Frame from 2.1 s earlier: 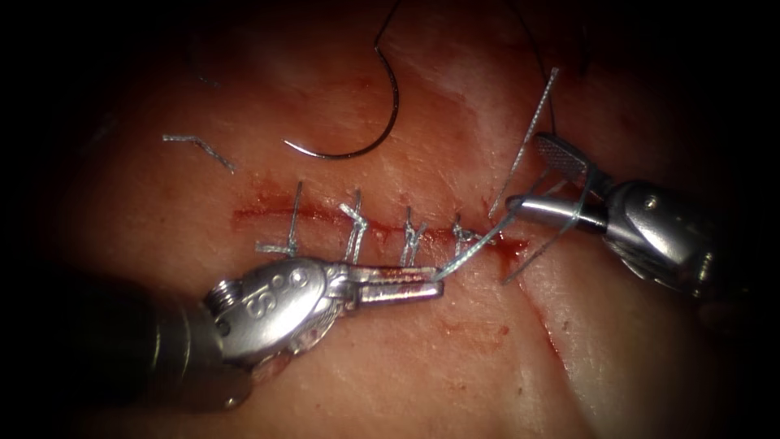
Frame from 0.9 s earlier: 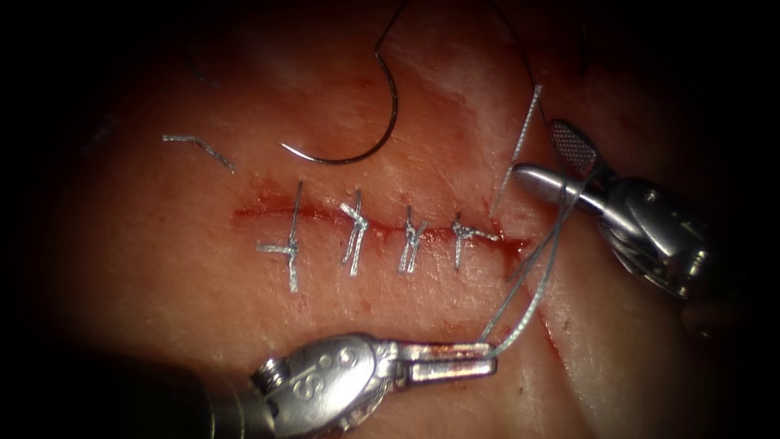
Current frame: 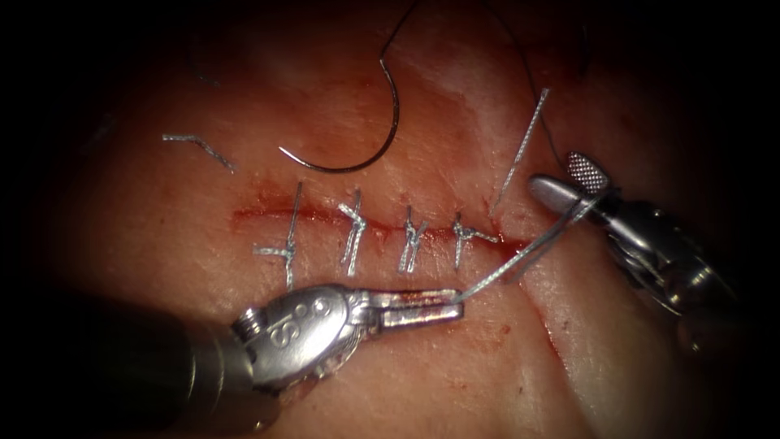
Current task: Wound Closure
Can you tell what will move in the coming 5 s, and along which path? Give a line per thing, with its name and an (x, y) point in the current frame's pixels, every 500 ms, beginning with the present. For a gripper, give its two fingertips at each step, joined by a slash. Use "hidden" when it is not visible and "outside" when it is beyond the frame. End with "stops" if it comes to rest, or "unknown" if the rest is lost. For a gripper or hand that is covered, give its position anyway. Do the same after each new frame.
pale blue suture thread: (530, 178) (534, 180) (541, 173) (548, 165) (546, 151) (539, 148) (541, 152) (548, 156) (552, 159) (551, 162) (556, 165)
left gripper: (459, 295)/(463, 311) (456, 295)/(459, 311) (496, 265)/(500, 282) (537, 235)/(541, 253) (561, 151)/(565, 169) (558, 126)/(562, 141) (547, 148)/(551, 162) (537, 160)/(540, 174) (520, 171)/(523, 185) (480, 188)/(483, 202) (481, 190)/(484, 204)
right gripper: (529, 182)/(572, 154) (541, 199)/(581, 169) (503, 222)/(540, 192) (464, 245)/(499, 214) (433, 270)/(469, 225) (416, 282)/(453, 223) (428, 266)/(463, 202) (455, 241)/(487, 172) (479, 221)/(508, 148) (492, 234)/(520, 162) (524, 233)/(553, 173)

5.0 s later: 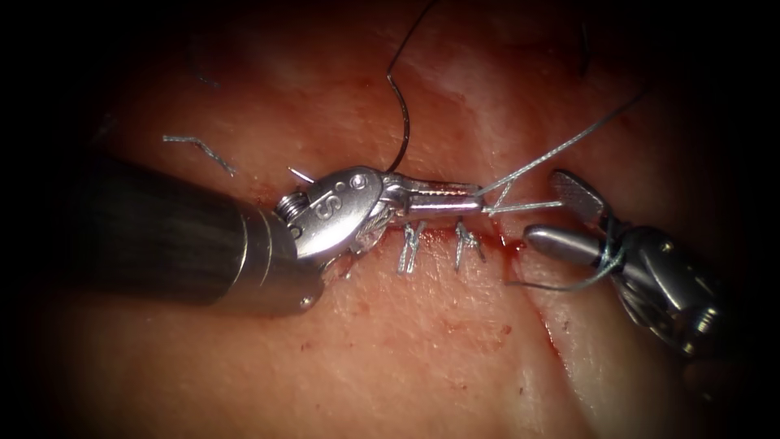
pale blue suture thread: (556, 165) (561, 166) (565, 167) (570, 168) (574, 169) (579, 169) (576, 168) (576, 168) (535, 154) (493, 139) (492, 141)
left gripper: (481, 190)/(484, 204) (487, 211)/(489, 225) (493, 231)/(495, 245) (498, 250)/(501, 265) (503, 262)/(506, 277) (508, 274)/(511, 289) (508, 274)/(511, 290) (500, 270)/(502, 284) outside outside outside
right gripper: (524, 233)/(553, 173) (512, 221)/(545, 170) (501, 209)/(537, 166) (489, 200)/(528, 165) (478, 206)/(516, 171) (467, 212)/(503, 178) (457, 206)/(494, 174) (483, 204)/(494, 193) (490, 227)/(499, 217) (497, 250)/(505, 240) (507, 280)/(513, 271)

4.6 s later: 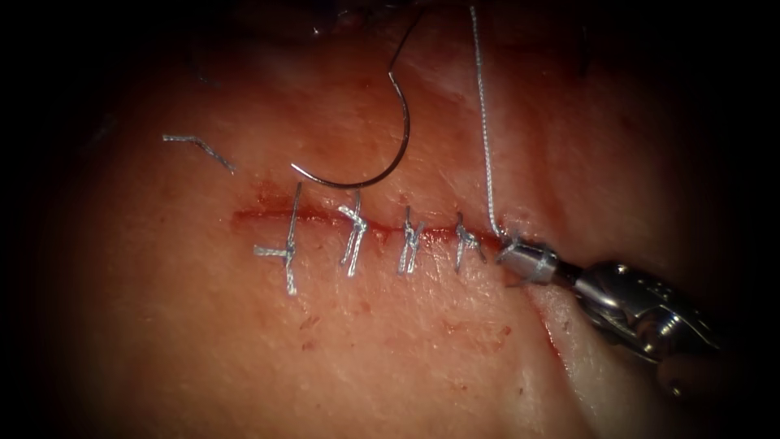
pale blue suture thread: (485, 137) (493, 142) (502, 147) (513, 148) (513, 155) (487, 164) (461, 175) (463, 181) (473, 186) (482, 192) (490, 180)
left gripper: outside outside outside outside outside outside outside outside outside (508, 0)/(514, 9) (463, 95)/(468, 110)
right gripper: (498, 255)/(506, 245) (509, 287)/(515, 278) (517, 313)/(524, 305) (521, 318)/(527, 310) (508, 333)/(514, 324) (496, 349)/(502, 340) (551, 373)/(555, 366) (509, 327)/(518, 306) (439, 262)/(455, 223) (369, 198)/(392, 141) (376, 136)/(406, 80)

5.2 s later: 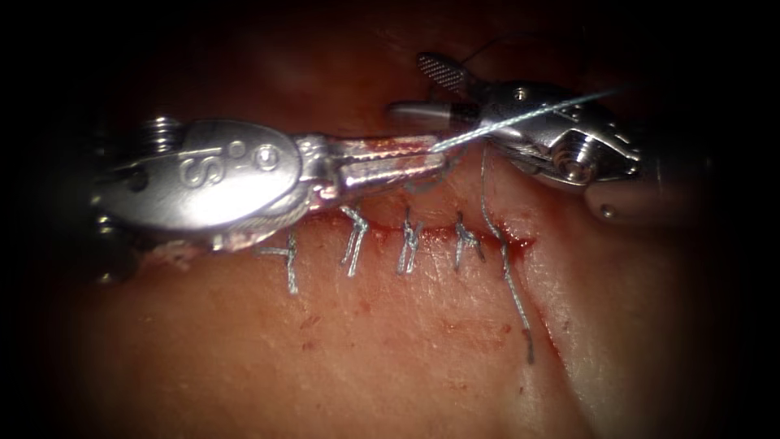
pale blue suture thread: (494, 174) (505, 170) (518, 170) (521, 176) (531, 185) (536, 192) (536, 192) (538, 196) stops
left gripper: (440, 143)/(445, 161) (413, 148)/(418, 165) (430, 144)/(435, 158) (455, 138)/(460, 151) (478, 145)/(482, 157) (481, 140)/(486, 153) (488, 145)/(493, 158) (494, 153)/(498, 166) (495, 159)/(499, 172) (497, 165)/(500, 178) (490, 175)/(493, 189)
right gripper: (386, 111)/(419, 57) (461, 99)/(493, 48) (490, 128)/(517, 68) (507, 187)/(520, 111) (513, 214)/(518, 141) (517, 225)/(523, 159) (518, 247)/(516, 178) (524, 282)/(505, 214) (534, 309)/(507, 251) (544, 336)/(509, 289) (537, 335)/(506, 301)

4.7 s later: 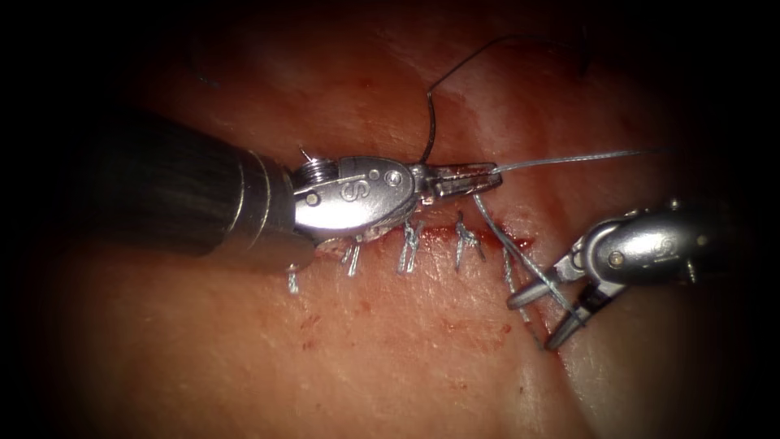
curved suture needle: (380, 155) (380, 155) (380, 155) (380, 155) (379, 157) (378, 159) (358, 168) (342, 165) (317, 159) (329, 136) (331, 128)
pale blue suture thread: (539, 201) (536, 200) (534, 199) (533, 207) (533, 229) (534, 250) (503, 257) (517, 267) (517, 287) (526, 185) (501, 138)
left gripper: (497, 167)/(501, 180) (485, 181)/(488, 195) (472, 194)/(476, 209) (464, 202)/(468, 217) outside outside outside outside outside (514, 327)/(522, 355) (487, 242)/(492, 269)
right gripper: (548, 346)/(509, 304) (530, 328)/(504, 298) (512, 310)/(498, 293) (501, 280)/(495, 271) (501, 233)/(496, 223) (501, 187)/(497, 174) (474, 167)/(472, 155) (487, 155)/(484, 143) (501, 169)/(501, 102) outside (572, 222)/(574, 195)

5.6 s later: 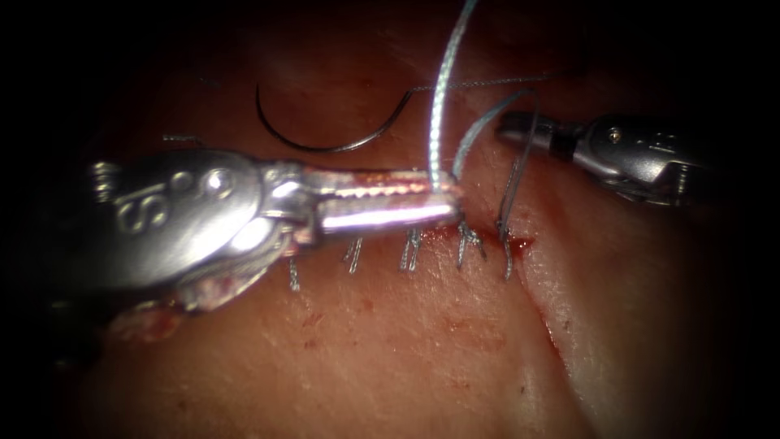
pale blue suture thread: (485, 122) (498, 104) (514, 138) (524, 150) (546, 164) (555, 163) (553, 159) (551, 160) (546, 160) (539, 163) (512, 160)
left gripper: (453, 183)/(459, 211) (434, 62)/(439, 79) (452, 169)/(455, 182) (466, 195)/(468, 209) (508, 241)/(510, 256) (536, 256)/(538, 272) (528, 248)/(530, 261) (525, 248)/(527, 263) (509, 243)/(512, 257) (491, 226)/(493, 240) (464, 119)/(466, 130)
right gripper: (497, 133)/(502, 118) (434, 149)/(438, 130) (453, 204)/(455, 169) (477, 191)/(479, 156) (483, 170)/(498, 124) (488, 174)/(522, 124) (497, 166)/(537, 139) (480, 173)/(520, 145) (471, 182)/(503, 155) (491, 191)/(505, 176) (507, 225)/(515, 215)

